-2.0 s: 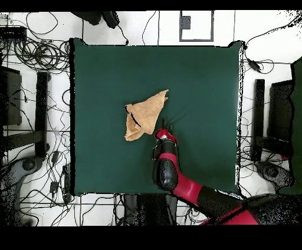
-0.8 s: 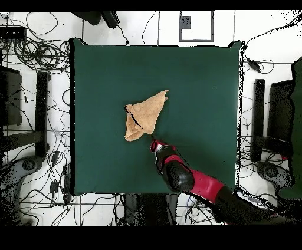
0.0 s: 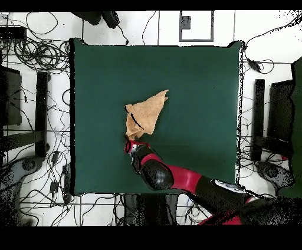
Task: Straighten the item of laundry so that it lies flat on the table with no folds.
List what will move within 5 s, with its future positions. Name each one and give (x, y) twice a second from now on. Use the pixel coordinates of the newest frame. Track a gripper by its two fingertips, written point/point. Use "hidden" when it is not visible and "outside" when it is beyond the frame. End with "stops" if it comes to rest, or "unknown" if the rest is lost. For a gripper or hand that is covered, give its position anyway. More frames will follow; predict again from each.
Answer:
gripper: (130, 136)/(137, 138) (105, 134)/(113, 135) (91, 129)/(100, 128) (92, 129)/(101, 129) (101, 137)/(110, 138) (105, 144)/(114, 145) (105, 147)/(114, 147) (108, 151)/(118, 151) (115, 150)/(124, 150) (126, 143)/(135, 143) (132, 138)/(141, 138)

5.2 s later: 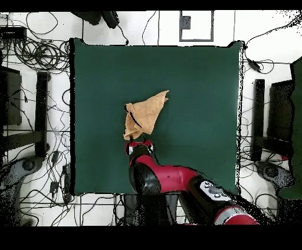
gripper: (133, 136)/(142, 136) (135, 133)/(144, 132) (136, 132)/(145, 132) (137, 131)/(146, 131) (139, 129)/(148, 129) (139, 128)/(148, 128) (140, 126)/(149, 126) (141, 123)/(150, 123) (139, 123)/(148, 123) (138, 124)/(147, 124) (137, 125)/(146, 125)

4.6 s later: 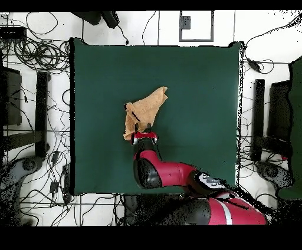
tan cloth: (144, 112) (143, 112) (143, 112) (143, 111) (146, 114) (146, 115) (148, 116) (153, 117) (156, 118) (153, 118) (148, 117)
gripper: (138, 124)/(147, 124) (138, 125)/(146, 125) (142, 125)/(142, 125) (143, 124)/(143, 124) (150, 129)/(150, 129) (152, 130)/(152, 130) (152, 133)/(152, 133) (164, 136)/(164, 136) (176, 132)/(176, 132) (172, 129)/(172, 129) (177, 129)/(177, 129)

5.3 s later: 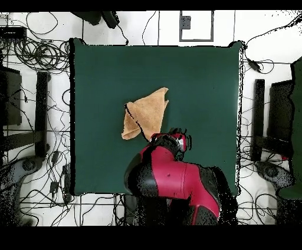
gripper: (179, 129)/(179, 129) (189, 128)/(189, 128) (196, 122)/(196, 122) (183, 111)/(183, 111) (171, 109)/(171, 109) (165, 114)/(166, 114) (161, 115)/(171, 117) (162, 114)/(172, 116) (154, 113)/(163, 115) (146, 113)/(154, 115) (142, 112)/(151, 114)

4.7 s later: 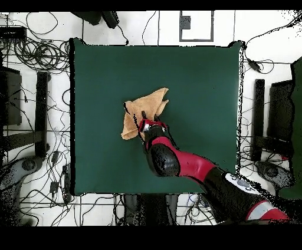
tan cloth: (143, 116) (143, 116) (142, 116) (142, 116) (142, 116) (146, 122) (157, 125) (171, 125) (180, 126) (185, 127) (187, 129)
gripper: (144, 112)/(152, 114) (142, 112)/(150, 114) (137, 113)/(146, 115) (142, 113)/(142, 113) (142, 114)/(142, 114) (147, 122)/(147, 122) (162, 122)/(162, 122) (174, 122)/(174, 122) (183, 122)/(183, 122) (192, 125)/(192, 125) (194, 126)/(194, 127)

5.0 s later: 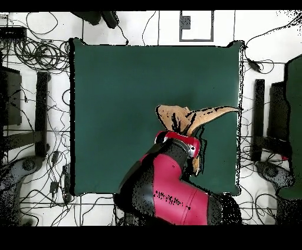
tan cloth: (187, 129) (184, 129) (181, 127) (181, 120) (181, 120) (180, 120) (178, 121) (177, 123) (178, 126) (179, 125) (179, 123)
gripper: (194, 126)/(194, 127) (193, 128)/(193, 128) (186, 123)/(186, 123) (180, 122)/(180, 122) (181, 121)/(181, 121) (182, 122)/(182, 122) (180, 121)/(180, 121) (178, 124)/(178, 124) (178, 129)/(178, 129) (179, 128)/(179, 128) (179, 124)/(179, 124)

